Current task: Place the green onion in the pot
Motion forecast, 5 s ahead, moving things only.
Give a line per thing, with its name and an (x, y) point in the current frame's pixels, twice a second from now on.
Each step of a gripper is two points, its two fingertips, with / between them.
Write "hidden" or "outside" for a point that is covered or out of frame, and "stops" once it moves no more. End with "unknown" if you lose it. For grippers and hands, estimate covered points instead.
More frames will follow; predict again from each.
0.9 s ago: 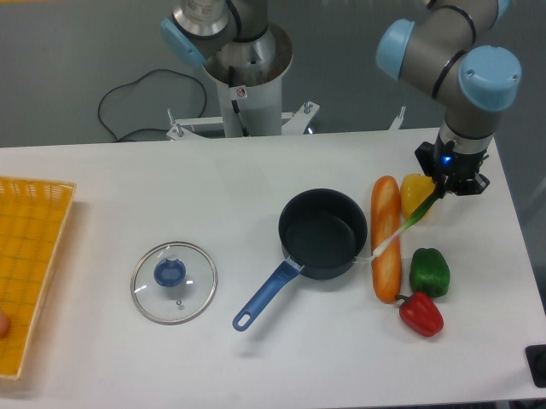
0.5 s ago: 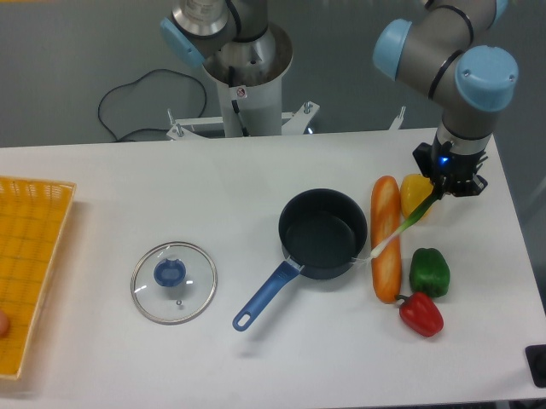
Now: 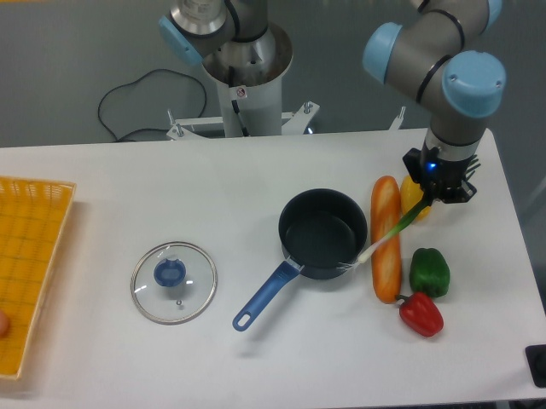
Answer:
green onion: (420, 206) (406, 195) (392, 183) (382, 175) (381, 180) (381, 184) (378, 187) (374, 192) (371, 195) (370, 202) (369, 204)
gripper: (435, 203)/(427, 198) (422, 193)/(414, 187) (402, 182)/(395, 176) (393, 170)/(386, 163) (388, 175)/(382, 169) (387, 186)/(381, 179) (383, 187)/(376, 181) (378, 192)/(371, 185) (377, 193)/(370, 187) (375, 198)/(364, 187) (377, 199)/(362, 186)

